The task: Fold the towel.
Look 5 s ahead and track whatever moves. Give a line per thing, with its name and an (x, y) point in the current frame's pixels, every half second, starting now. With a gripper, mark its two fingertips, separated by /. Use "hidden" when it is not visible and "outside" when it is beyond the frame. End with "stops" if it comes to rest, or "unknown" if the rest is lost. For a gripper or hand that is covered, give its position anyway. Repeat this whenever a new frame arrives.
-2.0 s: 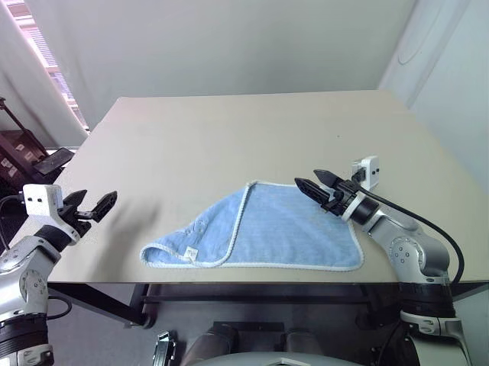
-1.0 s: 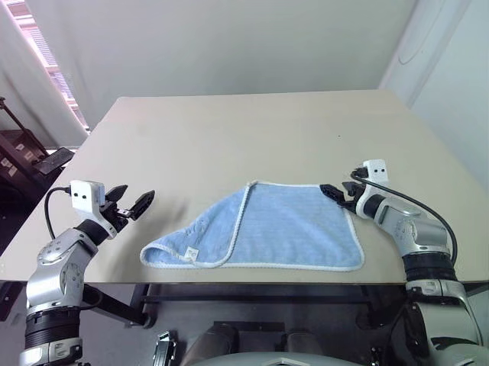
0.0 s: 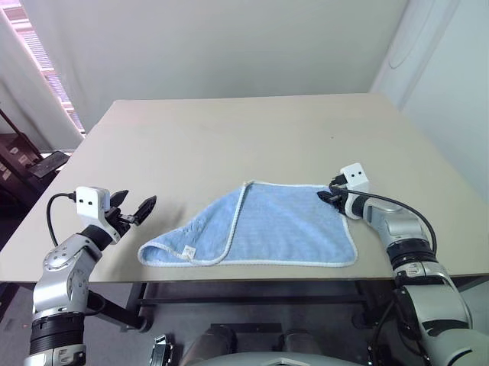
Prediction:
light blue towel: (259, 230) (260, 208) (264, 187) (267, 181) (263, 174) (262, 162) (263, 156) (263, 159) (261, 165) (258, 152) (255, 118)
left gripper: (128, 191)/(156, 197) (135, 167)/(163, 178) (162, 157)/(189, 175) (204, 179)/(226, 203) (223, 203)/(241, 230) (227, 212)/(243, 239) (232, 220)/(244, 238) (230, 218)/(236, 223) (199, 186)/(202, 188) (165, 137)/(168, 139) (164, 83)/(166, 85)
right gripper: (317, 193)/(329, 188) (320, 148)/(327, 145) (322, 109)/(325, 108) (313, 104)/(316, 103) (307, 94)/(311, 93) (302, 73)/(305, 71) (300, 67)/(303, 65) (302, 71)/(305, 69) (314, 82)/(317, 81) (337, 86)/(340, 85) (341, 74)/(344, 72)

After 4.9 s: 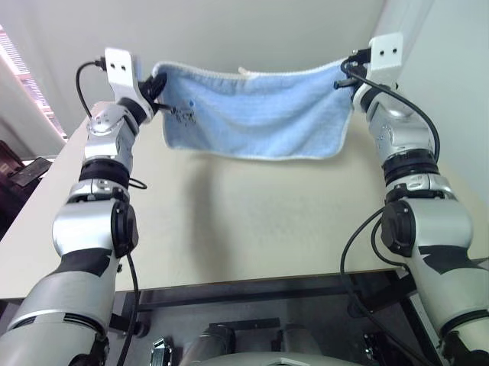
light blue towel: (256, 112) (249, 140) (236, 196) (242, 228) (244, 235) (243, 230) stops
left gripper: (164, 73)/(166, 75) (164, 122)/(165, 124) (143, 186)/(145, 188) (141, 237)/(143, 239) (140, 246)/(142, 248) (145, 222)/(147, 224) (148, 200)/(155, 206) (140, 179)/(157, 192) (167, 188)/(184, 209) (198, 205)/(211, 230) (198, 206)/(211, 231)
right gripper: (343, 66)/(346, 65) (332, 104)/(335, 103) (328, 183)/(331, 180) (344, 233)/(348, 230) (349, 231)/(353, 228) (335, 215)/(339, 213) (327, 204)/(332, 204) (334, 199)/(339, 203) (344, 217)/(348, 228) (343, 237)/(347, 253) (337, 229)/(344, 248)

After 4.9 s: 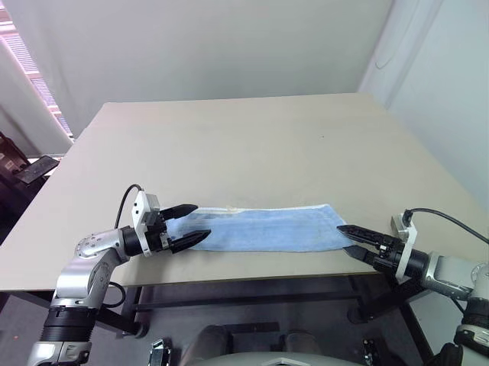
left gripper: (198, 207)/(211, 231) (198, 205)/(212, 230) (198, 205)/(212, 229) (197, 205)/(212, 228) (197, 207)/(211, 229) (194, 207)/(209, 229) (201, 193)/(213, 212) (235, 188)/(239, 197) (265, 225)/(266, 227) (255, 223)/(257, 225) (195, 208)/(206, 217)
right gripper: (337, 227)/(343, 248) (338, 234)/(345, 246) (325, 227)/(330, 235) (311, 219)/(314, 223) (286, 224)/(288, 225) (266, 236)/(270, 232) (265, 223)/(271, 213) (279, 204)/(285, 194) (277, 222)/(279, 219) (275, 216)/(276, 214) (271, 210)/(273, 208)

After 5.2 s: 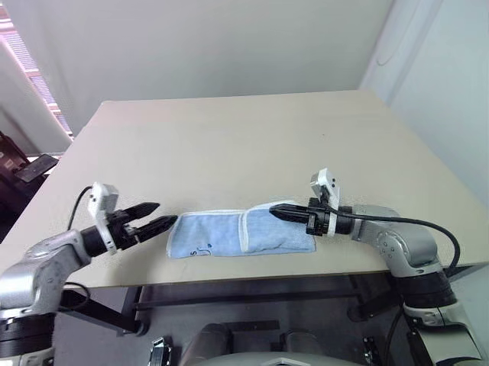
light blue towel: (244, 231) (244, 231) (244, 231) (247, 231) (245, 230) (241, 229) (240, 230) (252, 224) (264, 225) stops
left gripper: (160, 204)/(177, 217) (167, 243)/(173, 239) (167, 255)/(179, 243) (174, 251)/(189, 236) (174, 244)/(185, 233) (172, 238)/(178, 232) (176, 225)/(178, 223) (227, 216)/(228, 213) (267, 234)/(269, 233) (274, 232)/(280, 244) (281, 223)/(289, 245)
right gripper: (269, 210)/(271, 208) (264, 207)/(266, 206) (265, 206)/(267, 204) (262, 204)/(264, 203) (269, 205)/(271, 204) (277, 208)/(279, 206) (283, 210)/(286, 209) (300, 210)/(302, 209) (313, 212)/(315, 210) stops

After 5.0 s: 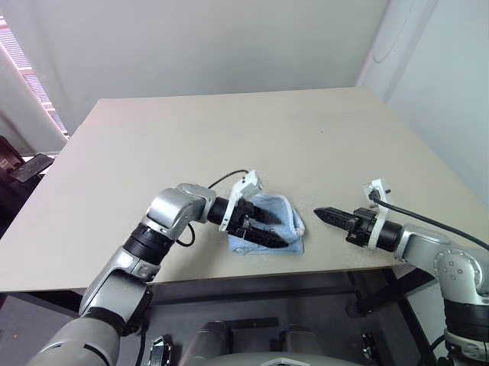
light blue towel: (266, 225) (266, 225) (266, 226) (265, 227) (265, 227) (262, 227) (255, 226) (251, 225) (255, 216) (285, 188) (335, 185)
left gripper: (281, 223)/(289, 245) (249, 185)/(252, 189) (257, 210)/(259, 212) (257, 212)/(259, 215) (244, 209)/(246, 211) (232, 226)/(234, 229) (232, 229)/(234, 231) (227, 225)/(230, 231) (216, 206)/(225, 230) (208, 195)/(220, 218) (215, 192)/(228, 215)
right gripper: (313, 211)/(316, 210) (284, 190)/(286, 187) (273, 221)/(276, 220) (277, 222)/(281, 218) (287, 213)/(296, 212) (286, 224)/(295, 232) (272, 231)/(281, 236) (266, 231)/(271, 233) (269, 219)/(273, 221) (294, 185)/(297, 187) (338, 189)/(341, 192)

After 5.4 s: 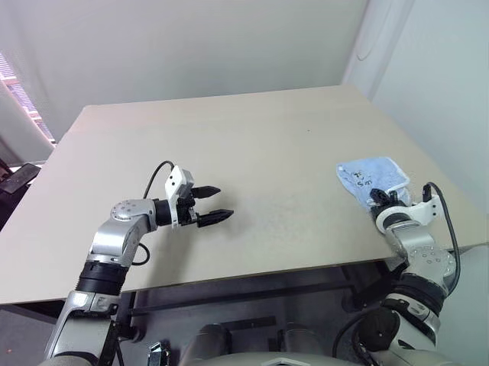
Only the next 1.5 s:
left gripper: (221, 190)/(234, 212) (213, 192)/(226, 214) (204, 191)/(217, 214) (195, 192)/(209, 217)
right gripper: (373, 191)/(377, 196) (349, 189)/(361, 187) (322, 189)/(342, 175) (305, 191)/(329, 171)

